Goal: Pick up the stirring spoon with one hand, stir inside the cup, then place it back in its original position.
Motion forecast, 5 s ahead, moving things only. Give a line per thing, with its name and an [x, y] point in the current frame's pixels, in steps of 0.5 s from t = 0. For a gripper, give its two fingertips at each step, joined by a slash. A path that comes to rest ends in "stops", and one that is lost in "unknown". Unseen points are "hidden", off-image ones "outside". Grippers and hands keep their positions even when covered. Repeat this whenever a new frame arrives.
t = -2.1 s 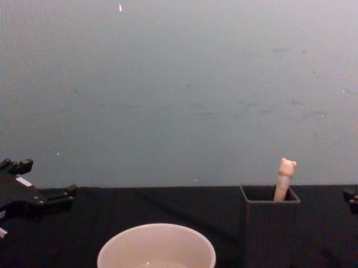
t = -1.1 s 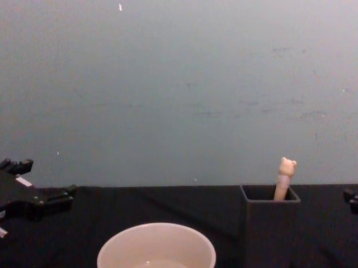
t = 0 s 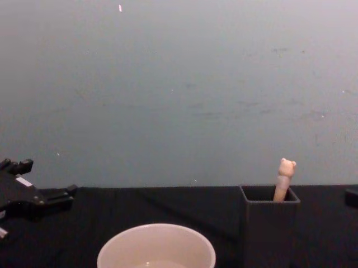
metal spoon with beige bear handle: [276, 213] [276, 213] [276, 213] [276, 213] [276, 213] [276, 213] [276, 213] [276, 213] [277, 213] [276, 212] [281, 176]
robot's right gripper: [350, 196]/outside [307, 200]/[339, 180] [282, 182]/[313, 170] [271, 177]/[302, 166] [266, 176]/[297, 166] [267, 176]/[297, 166] [268, 175]/[295, 166] [276, 173]/[289, 168] [280, 172]/[287, 170] [279, 172]/[286, 169] [289, 135]/[295, 133]

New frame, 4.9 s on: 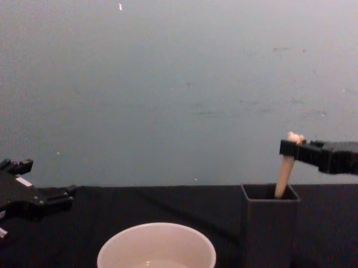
metal spoon with beige bear handle: [280, 190] [285, 121] [241, 108] [203, 176] [187, 220] [154, 235] [152, 230] [171, 211] [187, 223] [175, 241] [181, 233]
robot's right gripper: [285, 147]/[292, 146] [302, 70]/[309, 71] [257, 56]/[264, 57] [207, 122]/[214, 119] [187, 175]/[193, 168] [146, 192]/[154, 184] [134, 176]/[142, 170] [166, 162]/[174, 158] [187, 172]/[194, 166] [160, 194]/[168, 187] [140, 175]/[148, 170]

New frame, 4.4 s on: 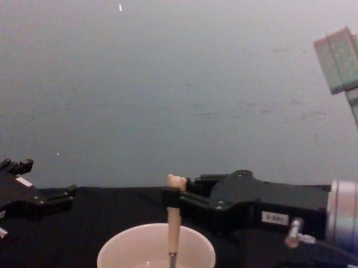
metal spoon with beige bear handle: [173, 242] [180, 234] [187, 226] [181, 227] [156, 243] [171, 228] [184, 219] [186, 233] [161, 227] [169, 216] [190, 178]
robot's right gripper: [167, 194]/[175, 187] [139, 179]/[147, 174] [166, 165]/[174, 161] [183, 184]/[191, 178] [149, 196]/[158, 189] [146, 177]/[154, 171] [183, 172]/[190, 166] [181, 185]/[189, 179] [157, 178]/[165, 172] [167, 166]/[175, 162] [179, 144]/[187, 140]

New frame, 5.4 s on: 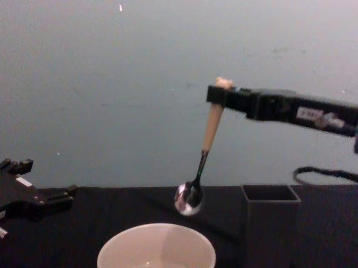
metal spoon with beige bear handle: [206, 147] [234, 149] [262, 151] [282, 161] [274, 193] [273, 211] [273, 215] [274, 216] [272, 215] stops
robot's right gripper: [214, 92]/[222, 92] [275, 53]/[282, 54] [302, 72]/[309, 73] [290, 114]/[297, 113] [278, 151]/[285, 150] [276, 173]/[283, 172] [276, 177]/[283, 175] [277, 177]/[283, 176] [272, 179]/[285, 176] [265, 180]/[291, 174] [263, 178]/[294, 171]

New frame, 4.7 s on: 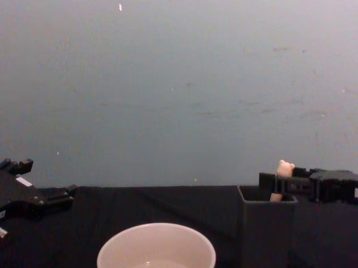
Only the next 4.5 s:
robot's right gripper: [263, 181]/[294, 173] [267, 155]/[298, 149] [316, 125]/outside [323, 213]/outside stops

